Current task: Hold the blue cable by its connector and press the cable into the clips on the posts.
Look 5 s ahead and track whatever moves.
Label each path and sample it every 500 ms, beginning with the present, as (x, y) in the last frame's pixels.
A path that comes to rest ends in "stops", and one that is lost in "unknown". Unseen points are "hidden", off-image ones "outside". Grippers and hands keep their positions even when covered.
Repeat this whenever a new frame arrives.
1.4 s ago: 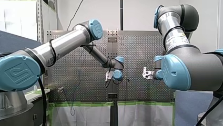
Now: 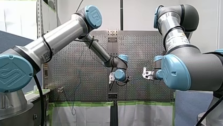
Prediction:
robot's left gripper: (127, 79) (127, 83) (129, 81) (128, 81) (128, 80) (127, 73) (123, 66) (120, 62) (117, 57) (111, 52) (107, 48)

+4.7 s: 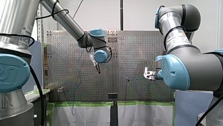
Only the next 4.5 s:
robot's left gripper: (110, 50) (105, 48) (100, 56) (93, 64) stops

